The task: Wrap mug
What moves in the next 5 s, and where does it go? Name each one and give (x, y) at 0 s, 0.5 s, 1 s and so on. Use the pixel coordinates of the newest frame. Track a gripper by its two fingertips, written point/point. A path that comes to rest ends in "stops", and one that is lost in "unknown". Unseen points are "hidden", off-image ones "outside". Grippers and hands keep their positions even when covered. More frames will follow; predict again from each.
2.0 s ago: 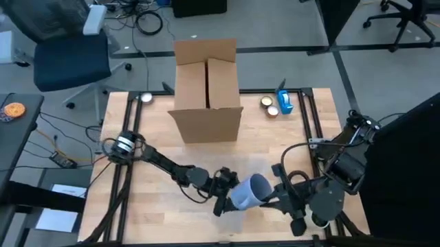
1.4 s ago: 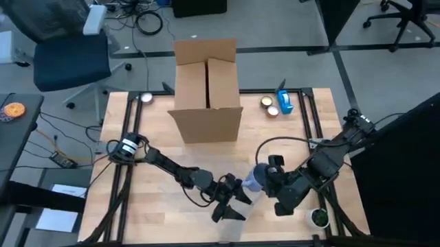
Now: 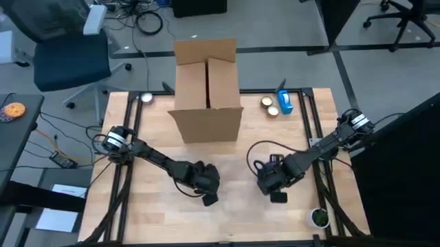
blue mug: hidden (234, 187) (222, 185) (221, 186) (223, 188) (225, 190) (225, 190) (225, 191) (222, 189) (222, 186) (221, 183)
left gripper: (212, 180)/(208, 189) (202, 171)/(204, 180) (190, 167)/(196, 177) (189, 166)/(196, 176) (190, 166)/(198, 175) (190, 165)/(199, 174) (190, 165)/(200, 174) (190, 165)/(200, 174) (190, 165)/(200, 174) (191, 167)/(200, 176) (192, 172)/(200, 183)
right gripper: (262, 180)/(262, 185) (241, 183)/(241, 189) (226, 185)/(227, 191) (224, 186)/(226, 192) (225, 187)/(227, 193) (226, 187)/(228, 193) (225, 185)/(229, 189) (225, 185)/(228, 189) (222, 183)/(226, 187) (224, 178)/(228, 183) (228, 171)/(231, 178)

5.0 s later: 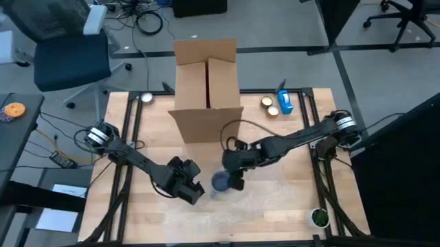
blue mug: (221, 183) (221, 183) (216, 178) (214, 176) (214, 176) (214, 176) (214, 176) (214, 176) (214, 176) hidden hidden
left gripper: (192, 172)/(200, 183) (195, 178)/(201, 186) (196, 177)/(201, 185) (197, 177)/(202, 185) (195, 172)/(203, 184) (196, 168)/(208, 185) (205, 171)/(213, 188) (211, 169)/(217, 185) (216, 167)/(221, 182) (224, 166)/(227, 182) (230, 167)/(232, 182)
right gripper: (228, 171)/(231, 178) (254, 169)/(256, 178) (262, 173)/(264, 182) (263, 173)/(266, 182) (262, 170)/(264, 180) (261, 169)/(264, 178) (255, 170)/(257, 178) (242, 175)/(243, 180) (228, 180)/(228, 182) stops

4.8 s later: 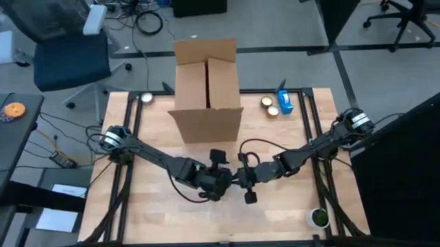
left gripper: (229, 165)/(232, 182) (231, 170)/(233, 183) (232, 173)/(233, 183) (231, 176)/(231, 183) (224, 175)/(225, 180) (214, 173)/(217, 177) (213, 176)/(216, 179) (210, 181)/(215, 184) (215, 186)/(221, 188) (219, 188)/(226, 190) (219, 186)/(226, 189)
right gripper: (230, 178)/(230, 183) (231, 176)/(232, 182) (233, 178)/(234, 184) (237, 185)/(237, 190) (228, 183)/(229, 189) (220, 179)/(221, 183) (218, 177)/(219, 180) (219, 176)/(220, 179) (219, 176)/(220, 179) (222, 174)/(223, 177) (227, 172)/(228, 175)

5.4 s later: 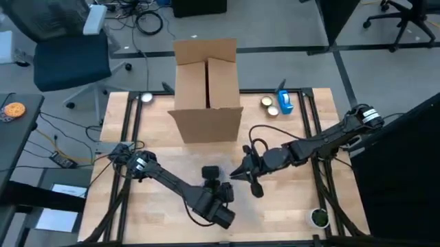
right gripper: (230, 176)/(230, 178) (232, 187)/(233, 190) (236, 198)/(239, 203) (242, 208)/(248, 218) (244, 216)/(253, 227) (240, 216)/(247, 224) (242, 218)/(245, 222) (241, 213)/(242, 215) (243, 212)/(244, 214) (242, 210)/(243, 213) (241, 209)/(242, 211)

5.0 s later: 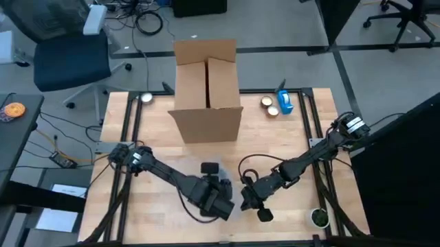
left gripper: (219, 180)/(224, 183) (218, 179)/(221, 181) (214, 182)/(218, 184) (216, 185)/(220, 186) (215, 187)/(219, 188) (213, 187)/(217, 189) (214, 187)/(218, 189) (214, 187)/(219, 189) (212, 187)/(219, 191) (199, 193)/(209, 198) (210, 187)/(216, 200)
right gripper: (241, 209)/(242, 211) (241, 210)/(243, 212) (242, 212)/(243, 214) (241, 211)/(243, 213) (238, 205)/(239, 207) (234, 204)/(236, 207) (226, 198)/(228, 201) (217, 188)/(218, 191) (217, 178)/(219, 181) (217, 176)/(219, 179) (214, 175)/(215, 178)

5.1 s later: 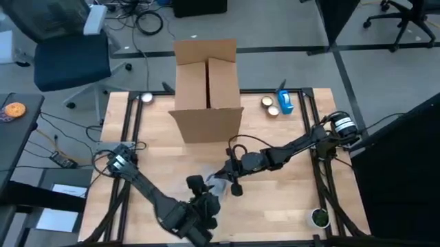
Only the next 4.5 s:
blue mug: (215, 185) (214, 183) (214, 183) (214, 183) (215, 183) (219, 181) (221, 181) stops
clear bubble wrap sheet: (197, 193) (195, 198) (195, 198) (195, 198) (196, 197) (201, 193) (203, 191) (206, 189) stops
left gripper: (212, 185)/(217, 200) (212, 177)/(219, 187) (213, 178)/(219, 187) (211, 176)/(218, 186) (206, 178)/(213, 189) (200, 189)/(208, 202) (213, 182)/(218, 194) (227, 175)/(229, 186) (230, 169)/(232, 180) (228, 169)/(230, 180)
right gripper: (213, 175)/(214, 178) (213, 174)/(214, 178) (215, 172)/(218, 177) (215, 173)/(217, 177) (213, 181)/(216, 185) (218, 180)/(221, 184) (224, 177)/(227, 181) (229, 174)/(232, 178) stops

